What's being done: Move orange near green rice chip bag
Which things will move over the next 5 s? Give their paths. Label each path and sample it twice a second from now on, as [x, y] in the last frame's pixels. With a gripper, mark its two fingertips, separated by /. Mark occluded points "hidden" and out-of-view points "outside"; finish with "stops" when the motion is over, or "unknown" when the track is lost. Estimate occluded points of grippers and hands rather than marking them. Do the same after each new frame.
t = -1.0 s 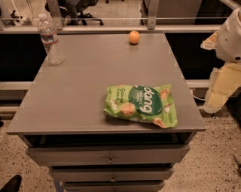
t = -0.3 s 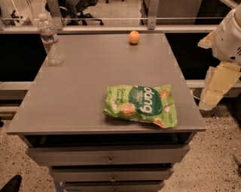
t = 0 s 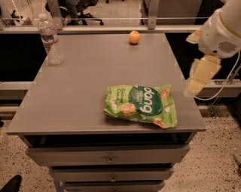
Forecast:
robot gripper: [189, 94]/[188, 39] [165, 75]/[170, 32] [147, 61]/[157, 27] [140, 54]/[154, 25] [134, 48]/[151, 25] [129, 43]/[146, 25] [122, 39]/[140, 23] [119, 42]/[138, 27] [120, 42]/[137, 29] [126, 40]/[134, 33] [129, 37]/[134, 32]

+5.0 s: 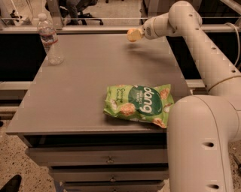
orange: [132, 35] [133, 38] [133, 48] [123, 59] [114, 64] [108, 72] [101, 80] [98, 85] [97, 89] [99, 90] [101, 90]
green rice chip bag: [141, 105] [141, 105] [141, 105] [141, 105] [141, 105] [141, 105] [141, 105] [141, 105] [141, 105] [144, 105] [146, 104]
robot gripper: [129, 37]/[134, 32] [130, 41]/[134, 34] [130, 51]/[134, 44] [122, 62]/[124, 53] [114, 69]/[114, 59] [108, 78]/[108, 66] [101, 85]/[101, 73] [98, 91]/[97, 78] [97, 96]/[96, 81] [100, 100]/[100, 76] [104, 104]/[103, 71]

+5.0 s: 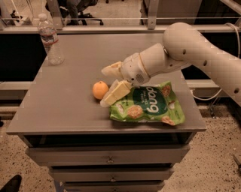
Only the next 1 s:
orange: [101, 90] [103, 87] [110, 82]
robot gripper: [104, 104]/[103, 71] [109, 105]/[109, 62] [112, 93]/[112, 52]

